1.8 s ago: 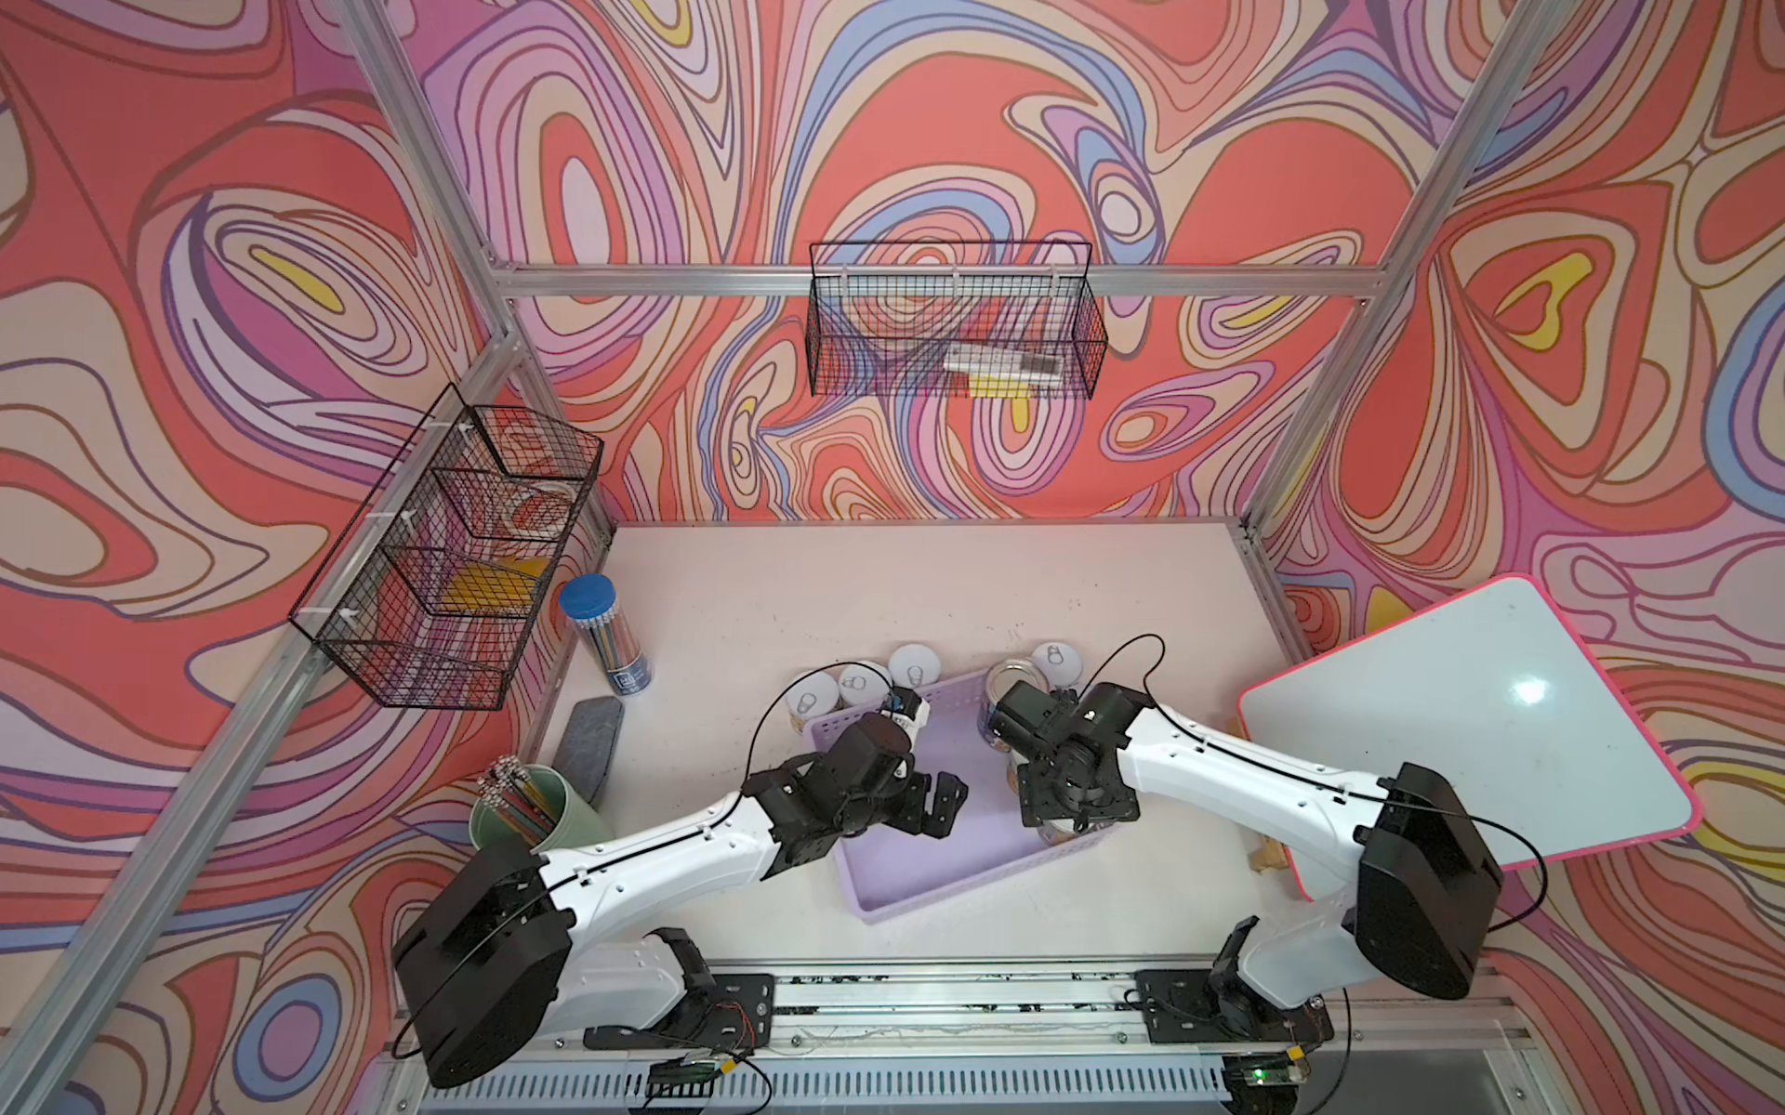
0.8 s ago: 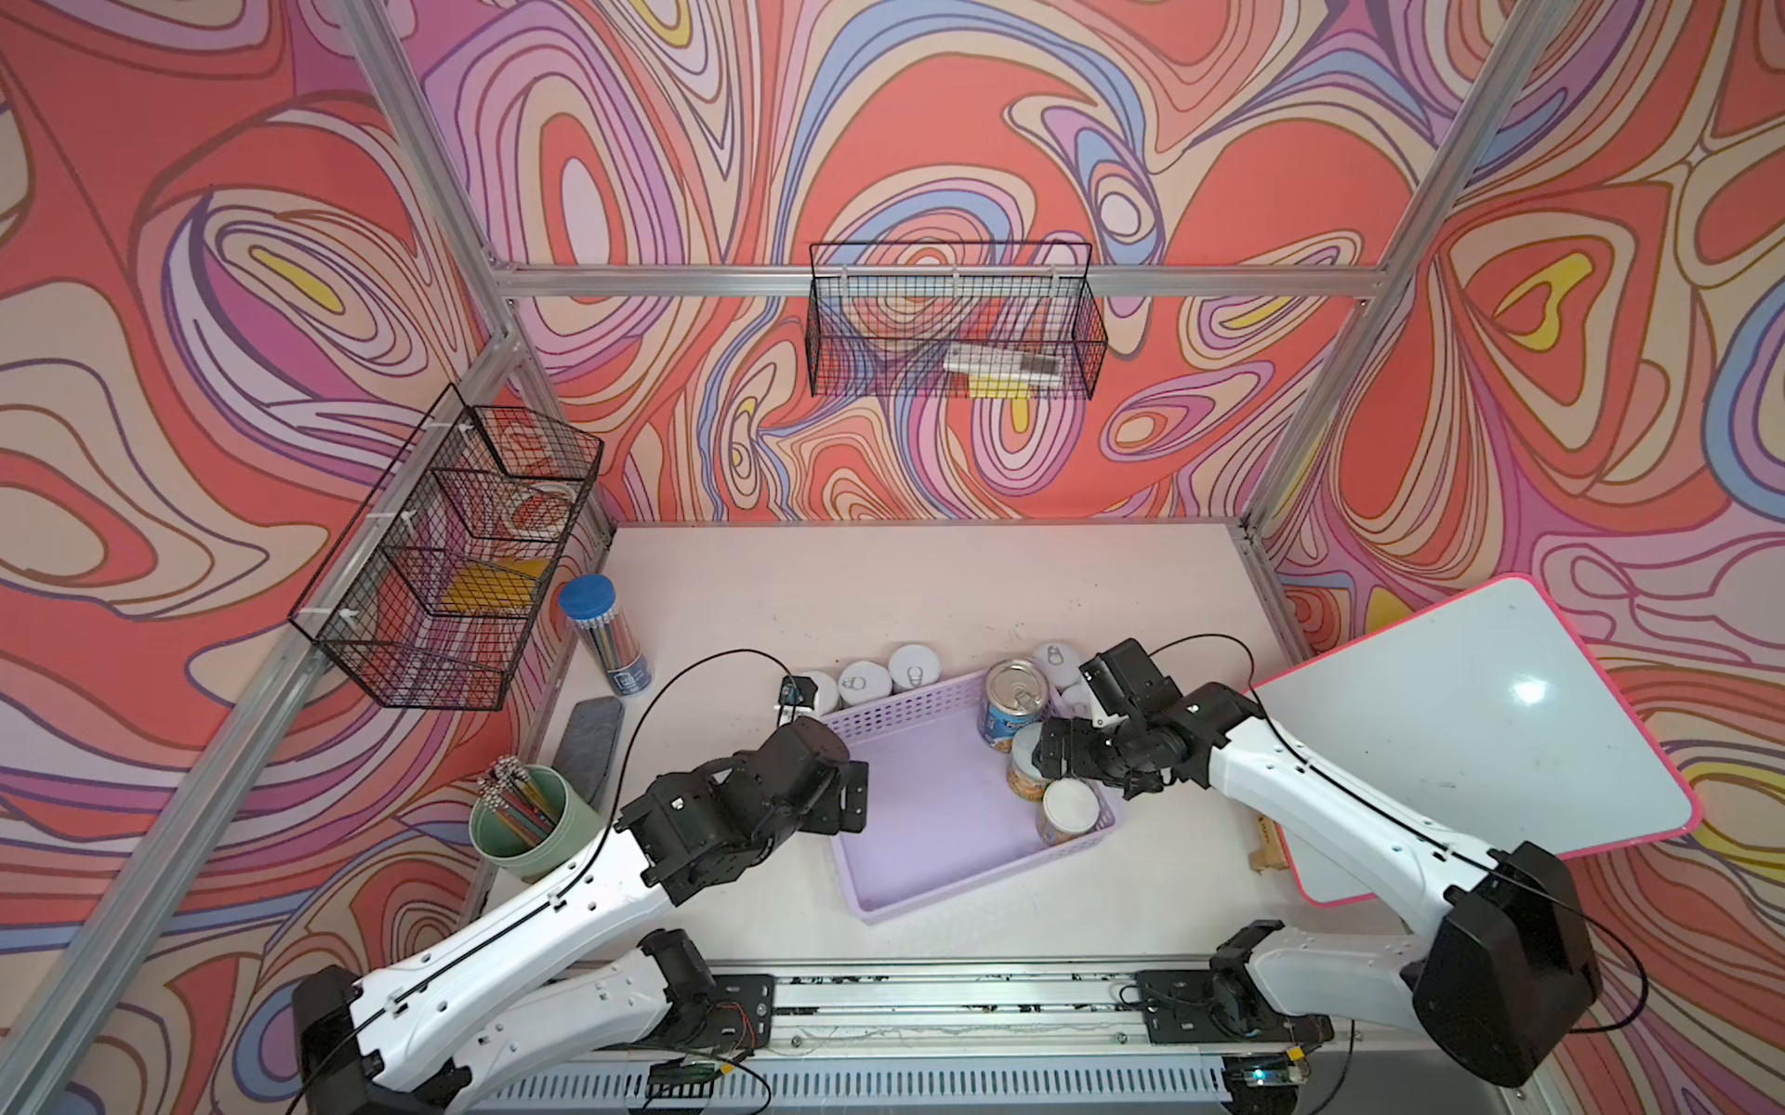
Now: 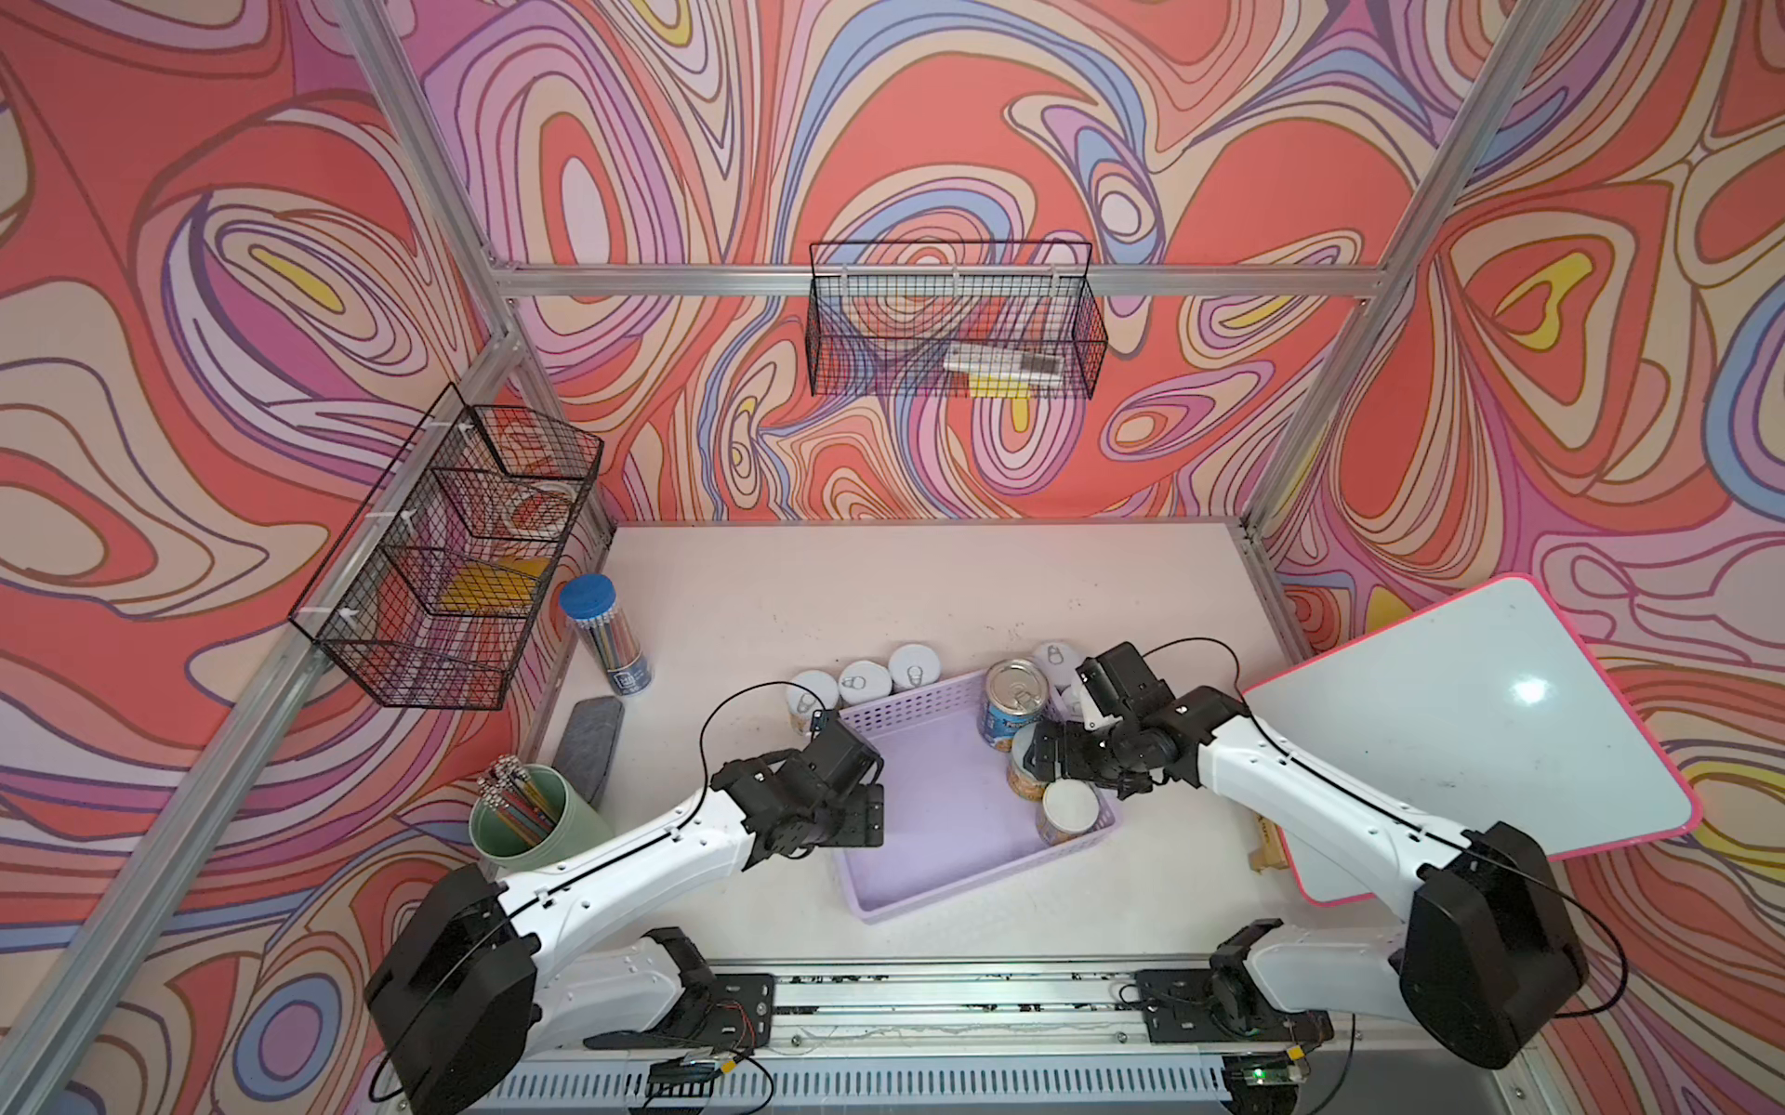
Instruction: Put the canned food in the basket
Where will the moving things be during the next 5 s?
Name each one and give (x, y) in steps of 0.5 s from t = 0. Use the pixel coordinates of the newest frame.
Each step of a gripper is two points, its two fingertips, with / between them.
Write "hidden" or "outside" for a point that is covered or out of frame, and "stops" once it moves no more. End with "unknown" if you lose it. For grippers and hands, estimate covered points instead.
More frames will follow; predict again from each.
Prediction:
robot's left gripper: (813, 815)/(877, 815) (824, 796)/(876, 795) (797, 782)/(869, 781) (767, 722)/(843, 724) (778, 692)/(849, 691) (774, 674)/(841, 667) (772, 672)/(837, 665) (772, 681)/(836, 675) (764, 704)/(828, 697) stops
robot's right gripper: (1028, 765)/(1095, 774) (1020, 785)/(1086, 795) (1038, 788)/(1109, 799) (1046, 718)/(1118, 723) (992, 680)/(1059, 681) (945, 688)/(1012, 681) (919, 709)/(983, 693) (921, 707)/(985, 690) (918, 709)/(982, 692) (908, 709)/(971, 692) (894, 702)/(955, 687)

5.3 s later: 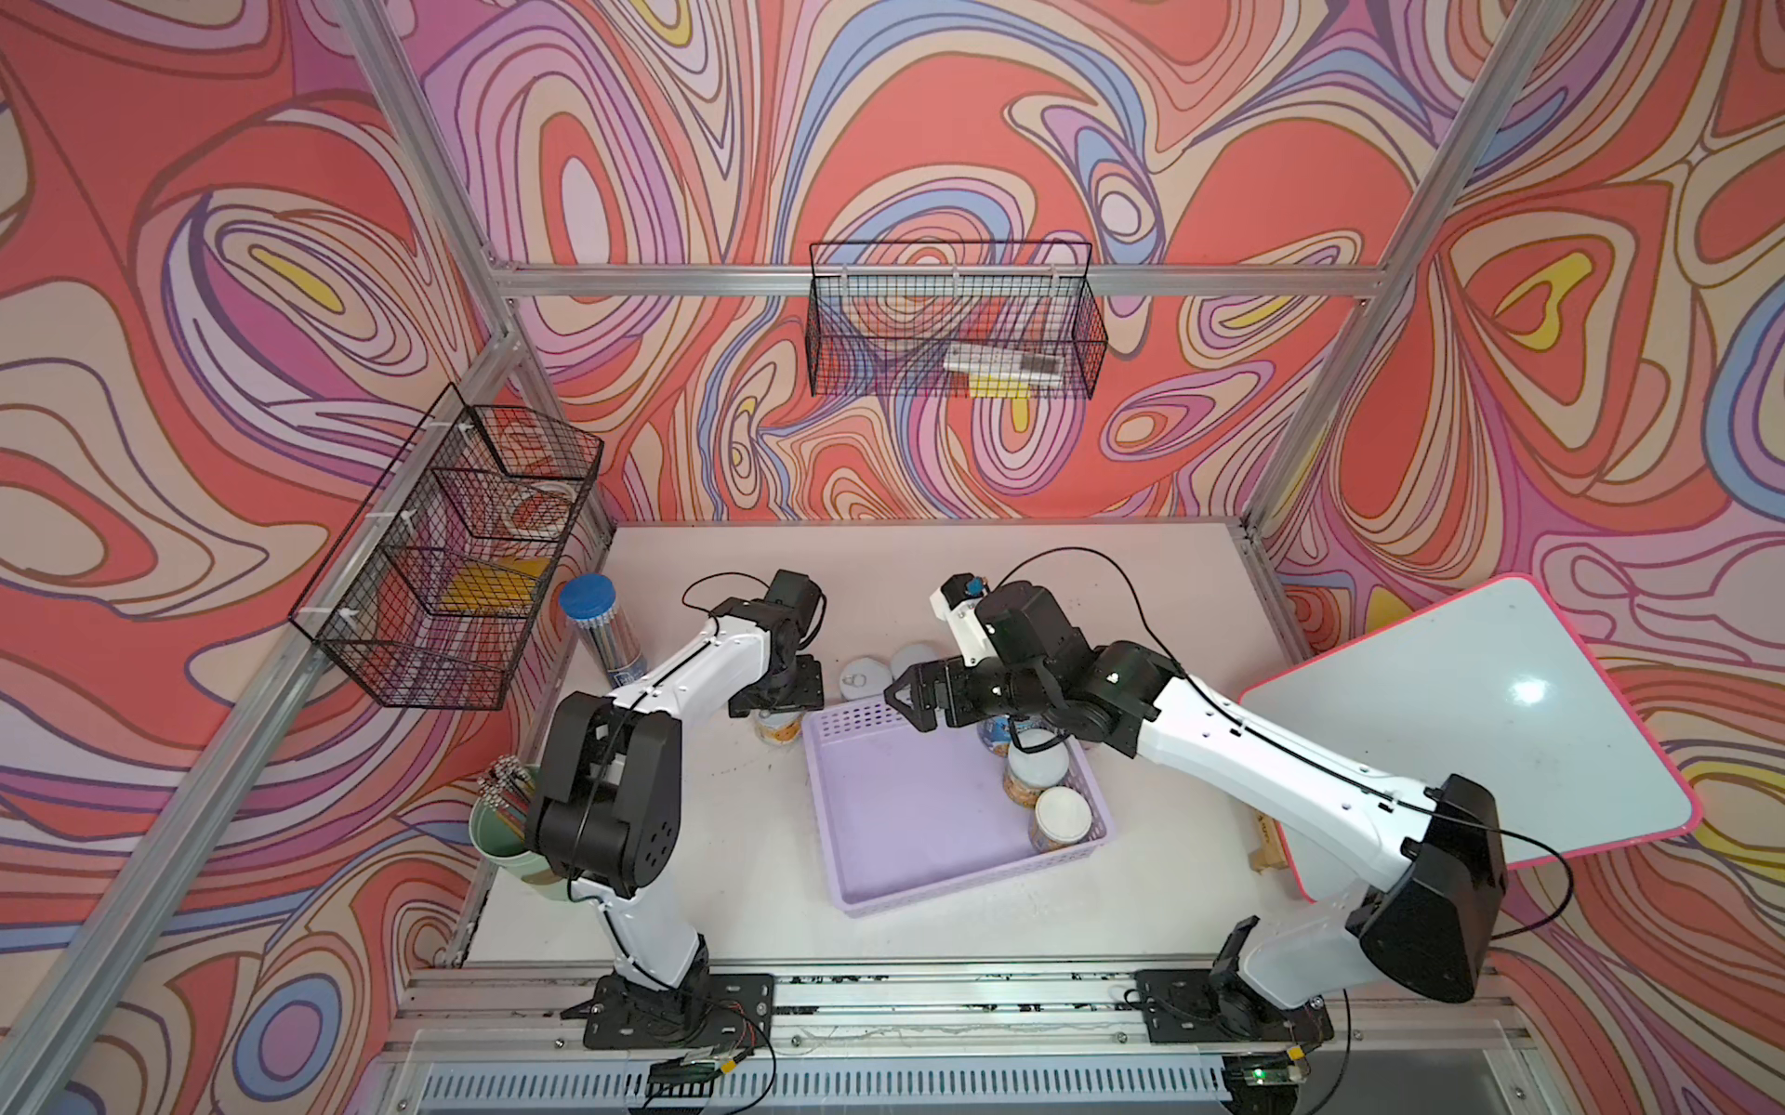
small yellow-orange pull-tab can: (778, 716) (770, 694) (796, 700) (846, 716) (895, 730) (933, 726) (949, 726) stops
robot's left gripper: (752, 707)/(806, 702) (739, 684)/(797, 680) (758, 684)/(817, 687) (811, 693)/(868, 704) (871, 708)/(926, 726) (897, 708)/(952, 722) (910, 710)/(966, 715) (923, 712)/(977, 712) (923, 714)/(983, 714) (923, 710)/(982, 709) (912, 700)/(976, 698)
robot's right gripper: (889, 696)/(949, 681) (880, 675)/(940, 661) (884, 663)/(945, 650) (919, 687)/(979, 666) (997, 685)/(1054, 676) (1026, 700)/(1082, 699) (1042, 702)/(1097, 711) stops

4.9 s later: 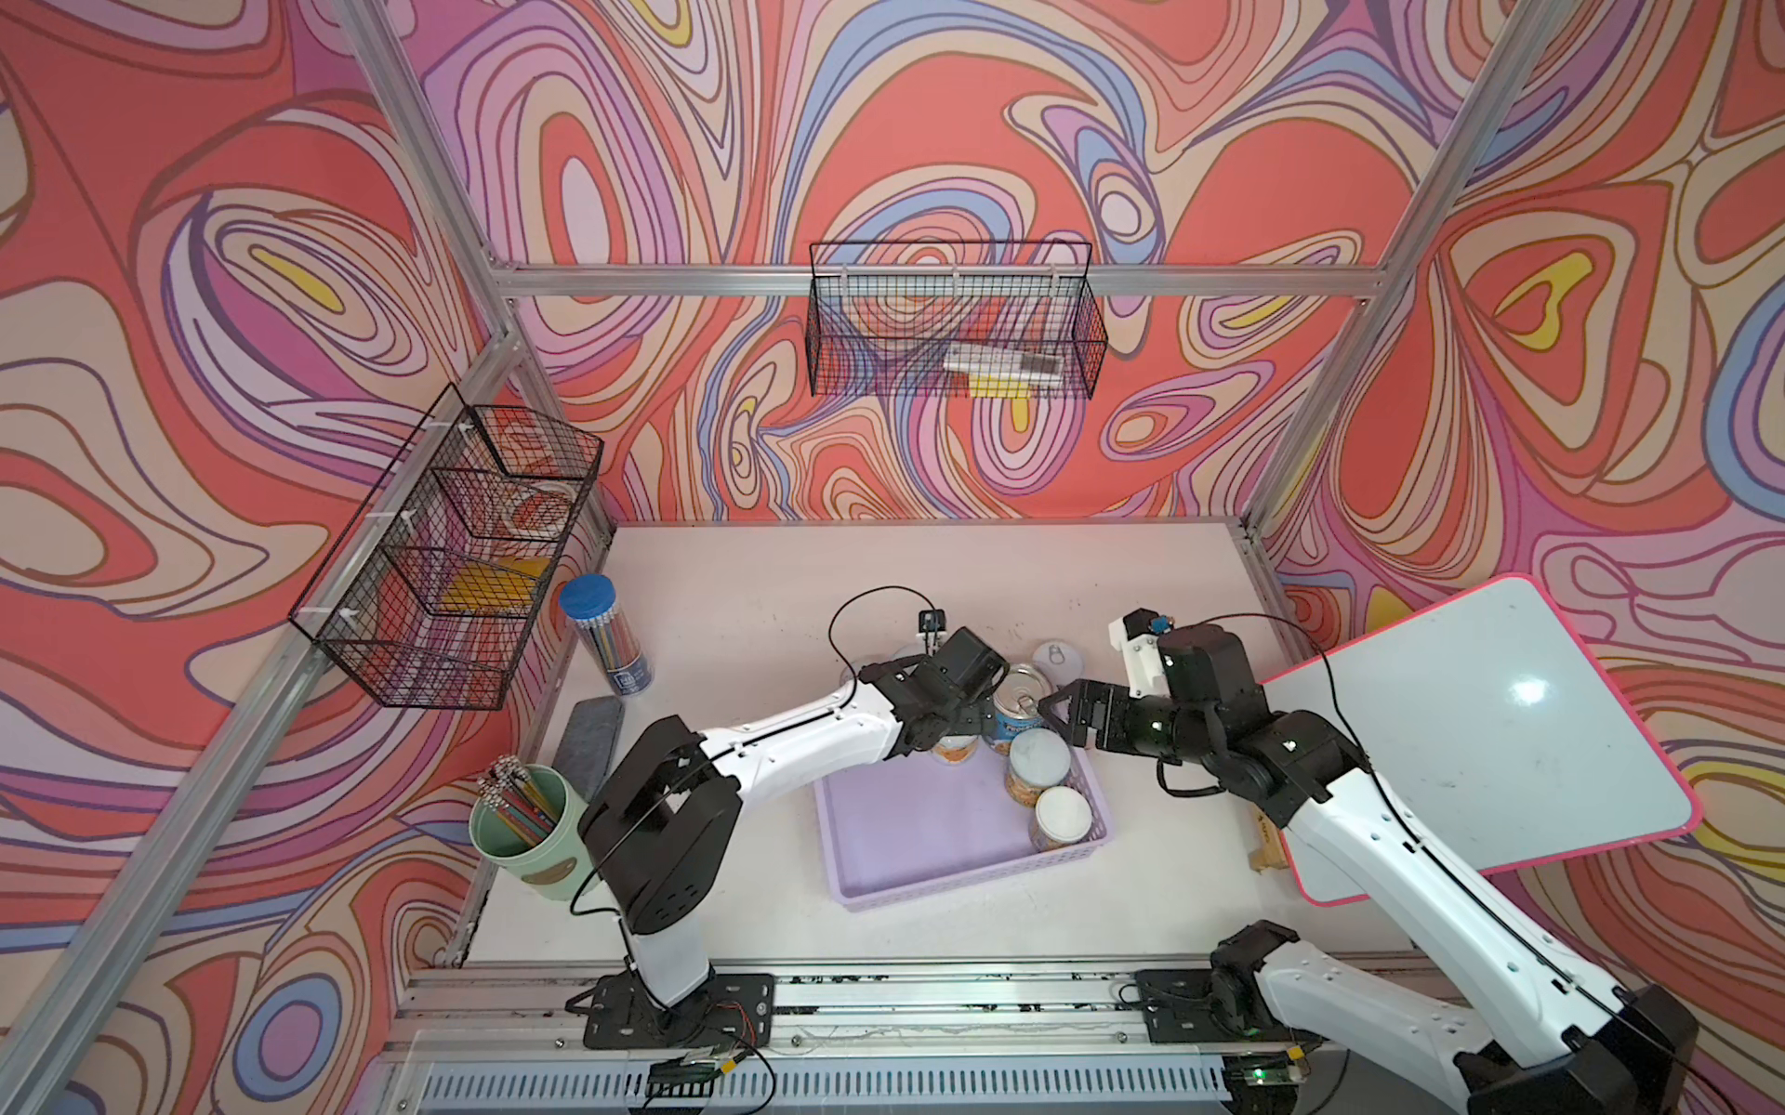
robot's left gripper: (917, 704)/(980, 701) (855, 677)/(924, 675) (808, 677)/(874, 672) (826, 660)/(889, 657) (828, 659)/(889, 655) (828, 662)/(889, 659) (822, 661)/(883, 658) (826, 663)/(886, 659) (827, 682)/(888, 679) (815, 685)/(872, 684) (816, 686)/(869, 685)
robot's right gripper: (1043, 706)/(1098, 716) (1007, 667)/(1061, 674) (926, 656)/(983, 653) (918, 667)/(977, 662) (927, 668)/(984, 659) (932, 676)/(988, 667) (931, 679)/(988, 670) stops

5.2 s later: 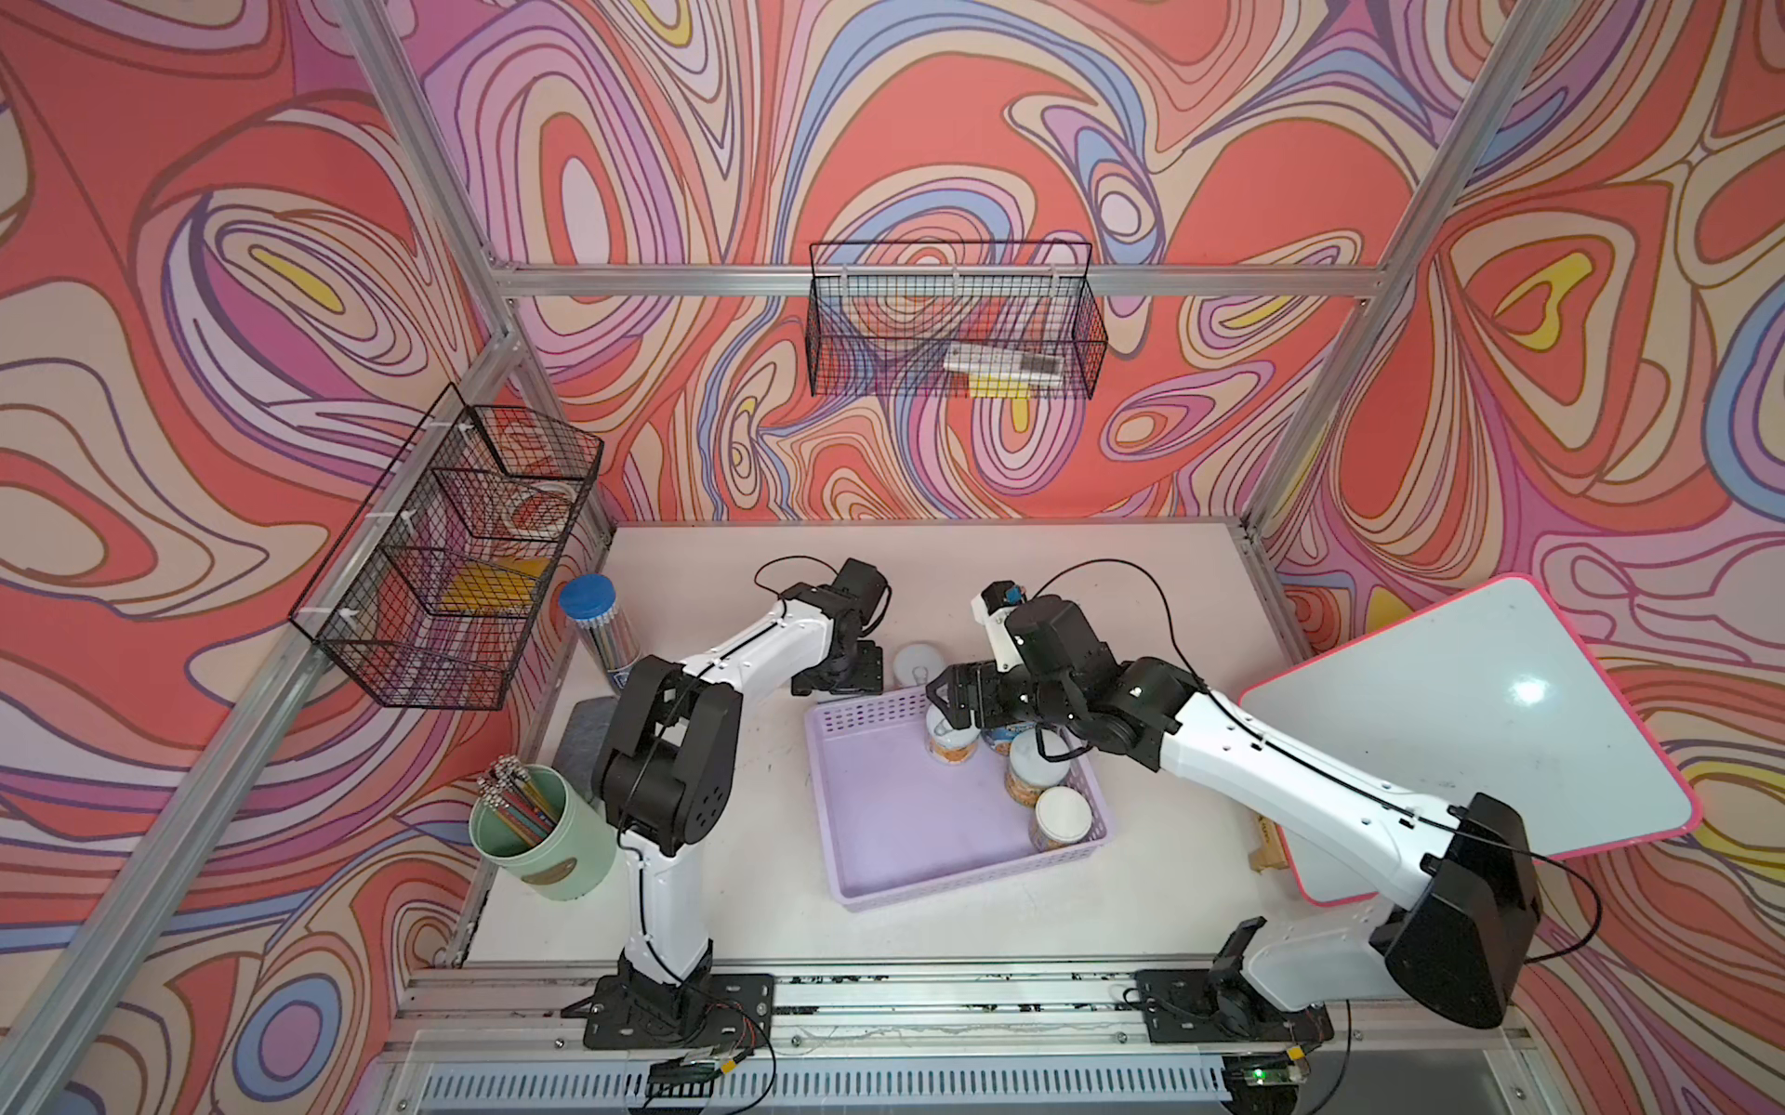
small green pull-tab can: (845, 689) (839, 683) (835, 668) (828, 666) (833, 706) (860, 752) (894, 776) (926, 782) (953, 785) (967, 783) (971, 783)
robot's left gripper: (815, 687)/(868, 686) (813, 673)/(866, 675) (815, 651)/(868, 654) (800, 644)/(857, 647) (804, 674)/(863, 680) (837, 722)/(897, 736) (866, 745)/(926, 762) (891, 759)/(951, 774) (918, 760)/(977, 770) (935, 759)/(993, 764) (946, 757)/(1003, 759)
robot's right gripper: (930, 691)/(985, 682) (931, 690)/(986, 681) (928, 687)/(984, 676) (901, 694)/(959, 677) (914, 710)/(972, 695) (973, 747)/(1035, 735) (991, 752)/(1052, 738) (1028, 742)/(1086, 736) (1033, 750)/(1094, 739) (1042, 762)/(1101, 752) (1048, 768)/(1105, 760)

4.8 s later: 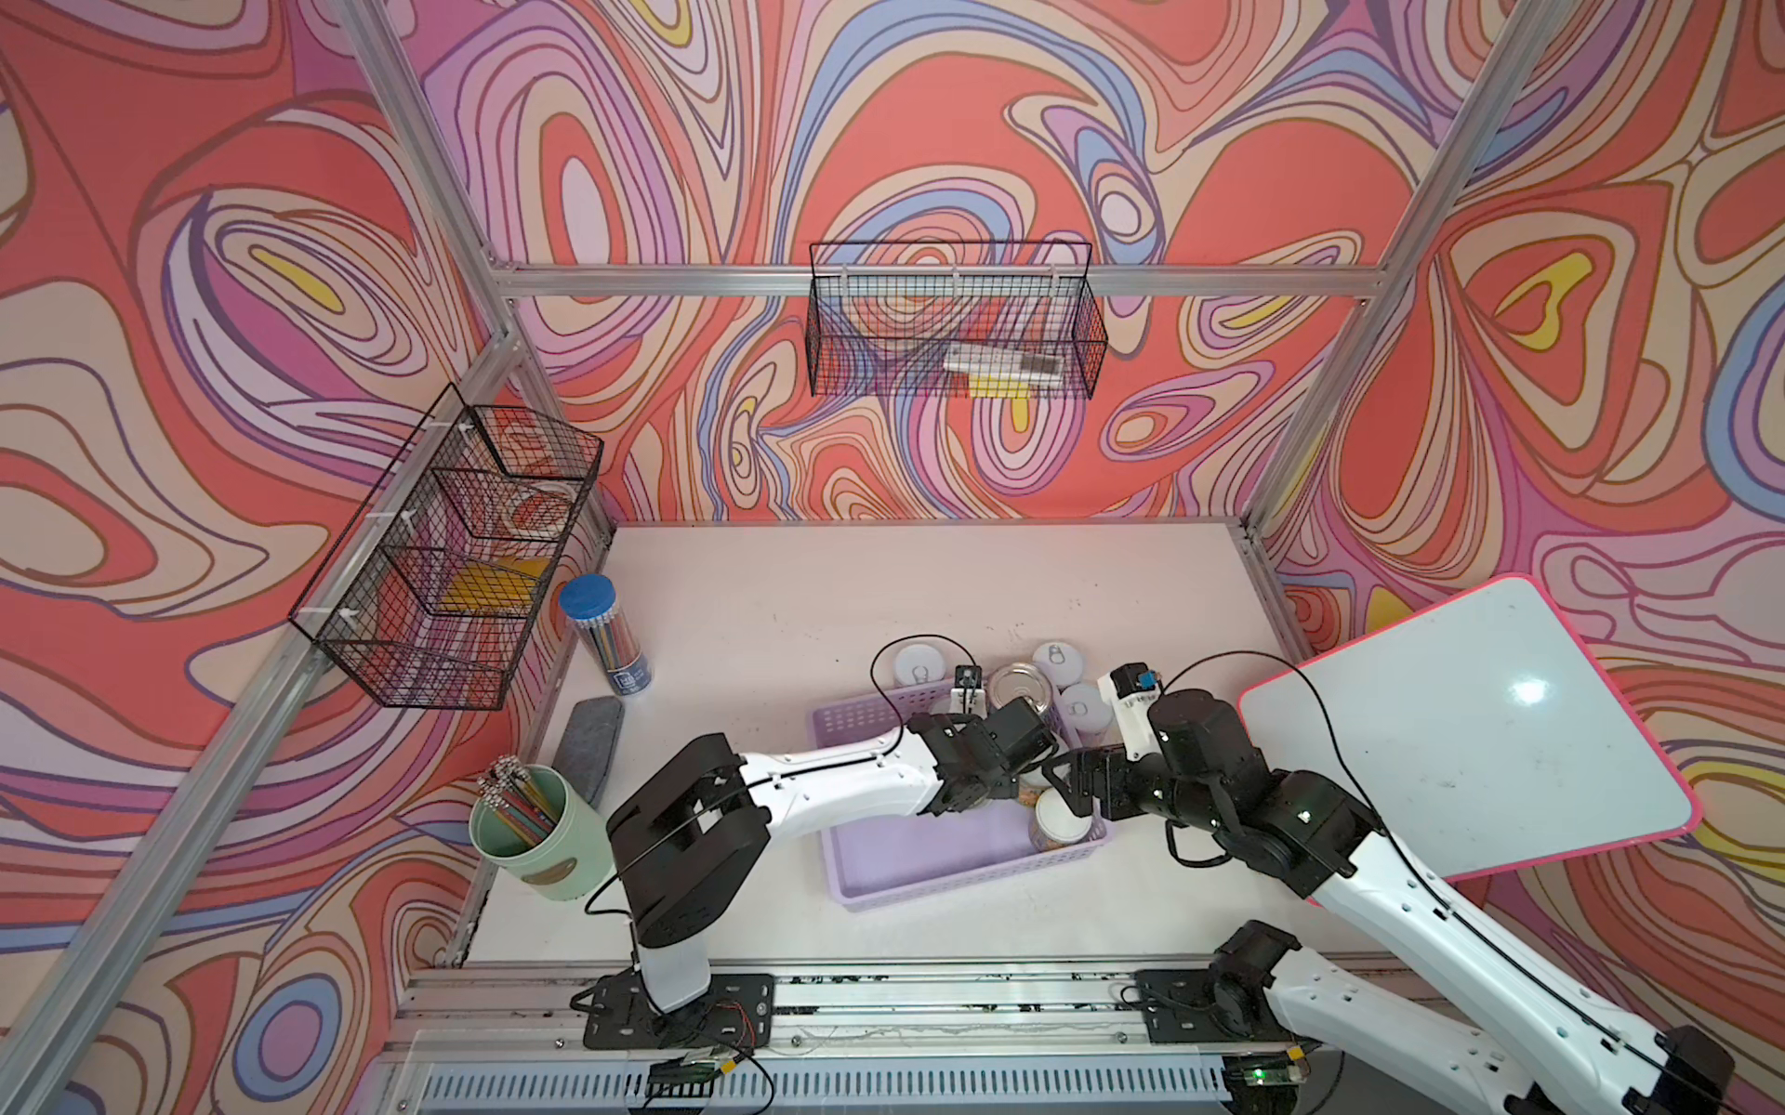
robot's left gripper: (942, 757)/(1000, 760) (948, 758)/(1005, 760) (947, 754)/(1010, 755) (941, 750)/(1006, 750) (923, 725)/(995, 735) (943, 701)/(1014, 731) (972, 699)/(1037, 730) (982, 695)/(1044, 719) (986, 702)/(1047, 726) stops
robot's right gripper: (1047, 767)/(1104, 759) (1048, 768)/(1105, 760) (1047, 768)/(1104, 761) (1042, 768)/(1099, 762) (1023, 730)/(1084, 727) (1026, 655)/(1099, 653) (1081, 629)/(1150, 642) (1070, 657)/(1136, 674) (1071, 675)/(1135, 695) (1067, 683)/(1129, 703) (1064, 688)/(1127, 707)

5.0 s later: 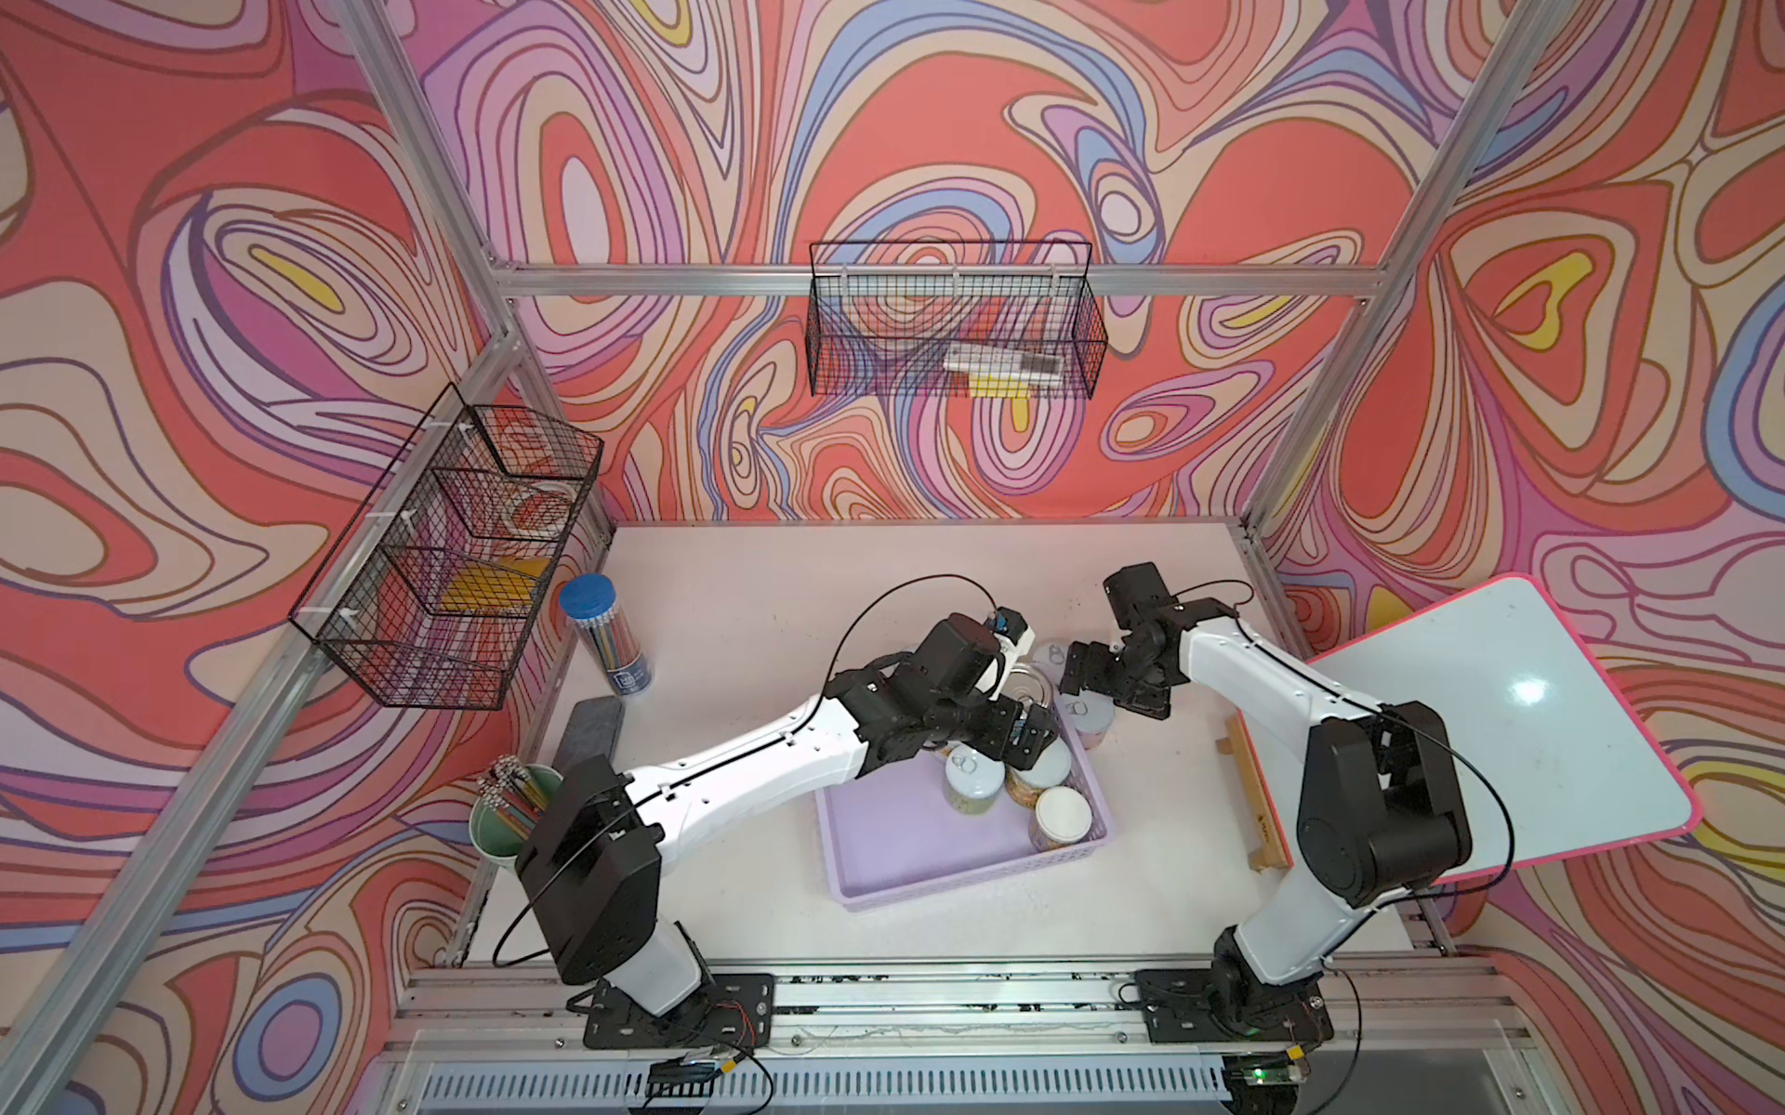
small pink pull-tab can: (1085, 714) (1087, 718) (1104, 732) (1111, 736) (1116, 739) (1135, 714) (1141, 716) (1107, 736) hidden (984, 803) (969, 821)
robot's left gripper: (993, 702)/(1057, 734) (993, 702)/(1056, 735) (995, 709)/(1059, 742) (996, 714)/(1059, 747) (996, 714)/(1059, 747) (1004, 704)/(1067, 738) (1020, 701)/(1083, 737) (961, 709)/(1024, 732) (903, 713)/(964, 722) (859, 724)/(917, 723) (849, 724)/(907, 721)
robot's right gripper: (1064, 688)/(1127, 707) (1063, 692)/(1125, 711) (1078, 713)/(1144, 731) (1085, 727)/(1144, 741) (1090, 733)/(1146, 745) (1111, 701)/(1170, 715) (1120, 700)/(1182, 714) (1073, 730)/(1136, 736) (1009, 767)/(1073, 762) (944, 799)/(1005, 790) (928, 814)/(986, 807)

